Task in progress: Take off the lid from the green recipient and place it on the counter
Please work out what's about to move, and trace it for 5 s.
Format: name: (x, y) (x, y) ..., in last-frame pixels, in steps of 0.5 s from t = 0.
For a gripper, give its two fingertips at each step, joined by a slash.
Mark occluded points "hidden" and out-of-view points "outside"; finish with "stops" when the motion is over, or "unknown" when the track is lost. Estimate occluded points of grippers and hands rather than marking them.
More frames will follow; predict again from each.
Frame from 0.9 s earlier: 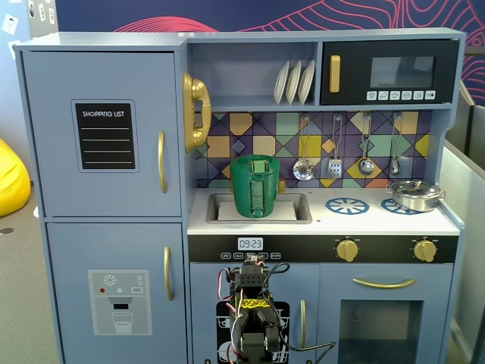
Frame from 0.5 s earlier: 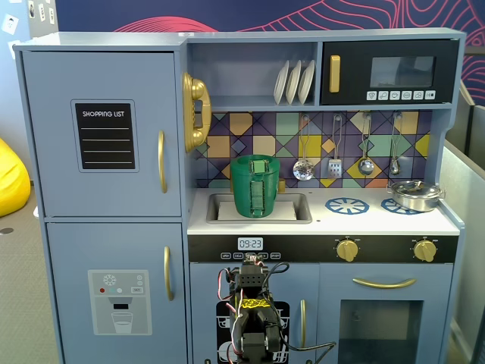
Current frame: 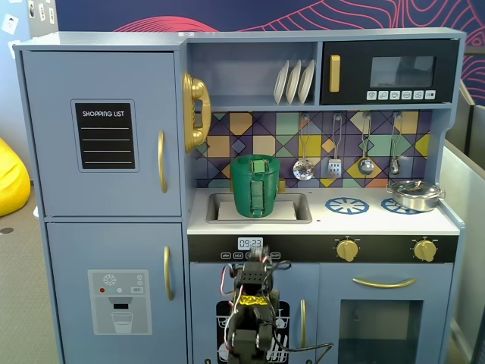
green plastic lid: (255, 165) (255, 165) (255, 165) (256, 163) (257, 158) (258, 153) (290, 153) (352, 165) (355, 179) (354, 206) (346, 213)
black robot gripper: (252, 275)/(263, 275) (252, 193)/(278, 196) (252, 173)/(279, 176) (252, 164)/(277, 166) (252, 160)/(273, 161) (252, 155)/(269, 156) (279, 155)/(294, 156) (336, 167)/(352, 170) (339, 181)/(355, 184) (338, 206)/(354, 209) (333, 212)/(349, 215)

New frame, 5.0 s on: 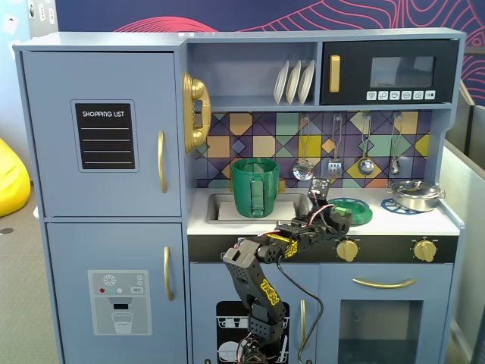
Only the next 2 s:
black robot gripper: (333, 212)/(349, 215) (325, 199)/(344, 202) (301, 221)/(318, 223) (274, 252)/(286, 253) (252, 277)/(261, 277)

